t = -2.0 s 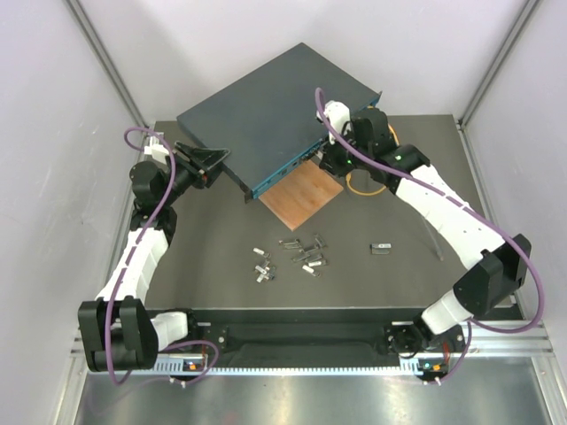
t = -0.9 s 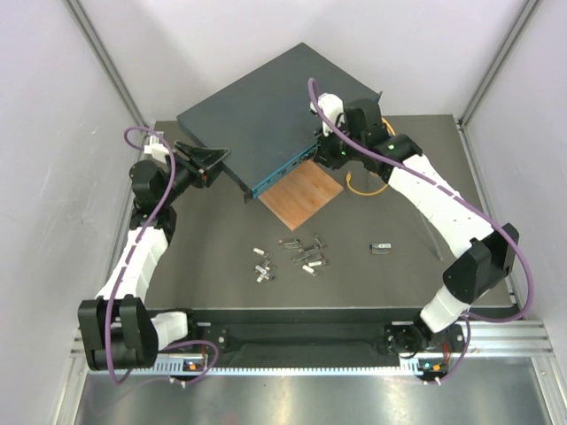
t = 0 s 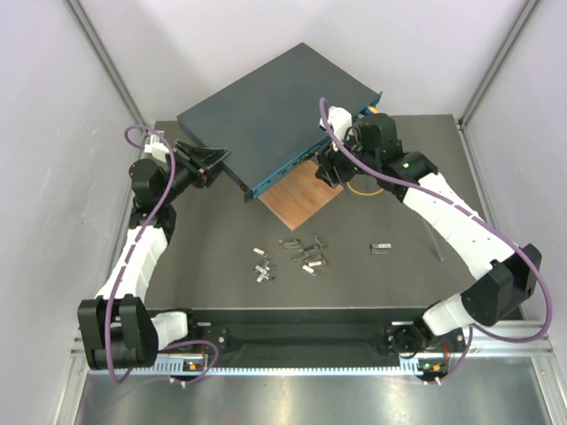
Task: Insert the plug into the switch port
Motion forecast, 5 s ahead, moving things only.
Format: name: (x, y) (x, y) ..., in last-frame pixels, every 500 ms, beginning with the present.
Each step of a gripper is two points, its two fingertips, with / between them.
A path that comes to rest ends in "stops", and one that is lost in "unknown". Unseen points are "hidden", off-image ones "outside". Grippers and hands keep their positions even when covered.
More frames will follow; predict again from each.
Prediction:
robot's left gripper: (228, 161)/(229, 151) (228, 161)/(229, 151) (228, 161)/(229, 151) (228, 161)/(229, 151) (228, 161)/(229, 151) (227, 160)/(229, 150) (227, 163)/(231, 149) (213, 162)/(220, 149) (199, 158)/(205, 148) (199, 157)/(205, 147) (198, 152)/(203, 141)
robot's right gripper: (318, 173)/(331, 160) (324, 166)/(331, 160) (320, 157)/(323, 155) (318, 153)/(319, 153) (317, 152)/(317, 152) (316, 153)/(316, 153) (329, 170)/(341, 160) (366, 216)/(378, 196) (388, 246)/(395, 232) stops

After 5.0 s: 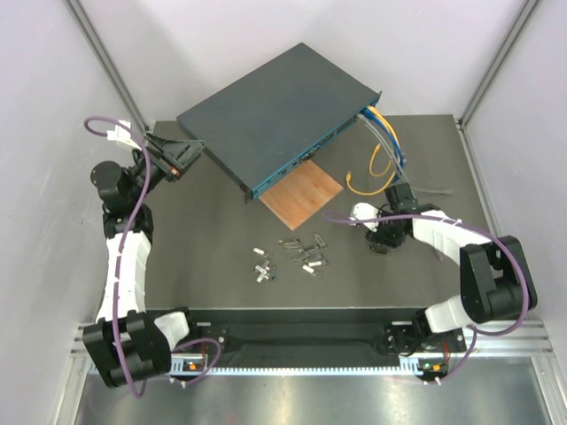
silver transceiver plug with white label: (381, 246) hidden hidden (370, 185) (364, 172) (363, 174) hidden (341, 176) (341, 215) (349, 248) (351, 251)
robot's left gripper: (198, 152)/(203, 141) (197, 147)/(201, 137) (196, 144)/(200, 134) (196, 109)/(213, 114) (321, 148)/(341, 173) (345, 167)/(360, 187) (355, 176)/(358, 178) (337, 186)/(338, 187) (339, 234)/(339, 234) (345, 263)/(345, 263) (349, 263)/(350, 263)
robot's right gripper: (387, 244)/(391, 231) (377, 246)/(379, 228) (370, 243)/(370, 242) (365, 181)/(365, 180) (369, 158)/(370, 158) (366, 162)/(366, 162) (361, 165)/(361, 165) (358, 182)/(379, 174) (376, 233)/(390, 193) (375, 256)/(369, 223) (357, 258)/(351, 241)

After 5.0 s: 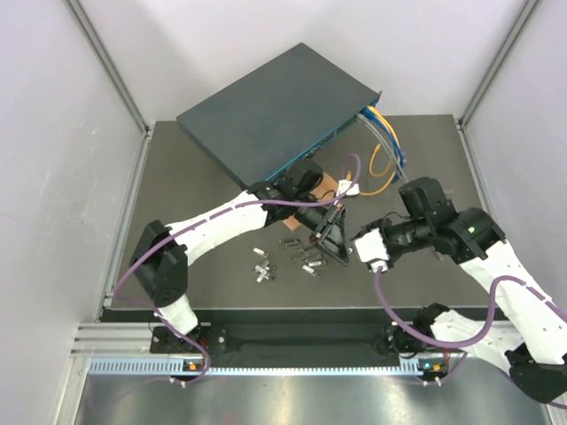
silver transceiver plug with white label: (351, 251) (352, 254) (355, 261) (351, 224) (344, 164) (337, 150) (331, 147) (330, 144) stops
robot's left gripper: (349, 263)/(350, 263) (349, 265)/(350, 265) (350, 223)/(358, 230) (283, 127)/(301, 133) (188, 142)/(207, 131) (208, 163)/(221, 147) (223, 165)/(229, 151) stops
robot's right gripper: (357, 258)/(351, 241) (354, 250)/(353, 248) (361, 257)/(360, 255) (353, 225)/(354, 223) (352, 165)/(353, 164) (344, 161)/(346, 160) (337, 159)/(339, 158) (336, 155)/(337, 154) (333, 157)/(335, 156) stops

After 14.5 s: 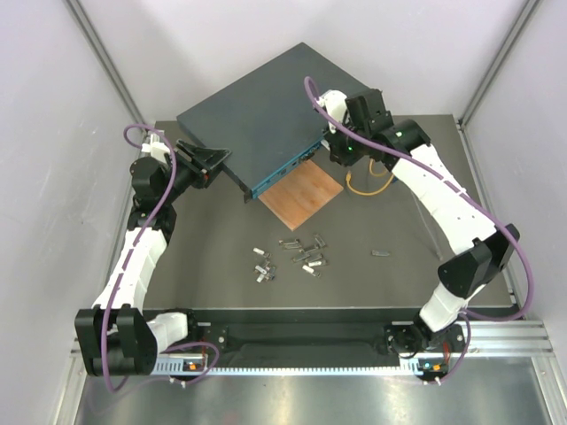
robot's right gripper: (333, 157)/(335, 156) (334, 156)/(335, 154) (328, 151)/(329, 149) (326, 149)/(328, 148) (321, 148)/(328, 142) (339, 147)/(348, 139) (330, 145)/(335, 141) (325, 141)/(329, 137) (334, 142)/(339, 139) (331, 148)/(336, 144) (327, 143)/(332, 139)

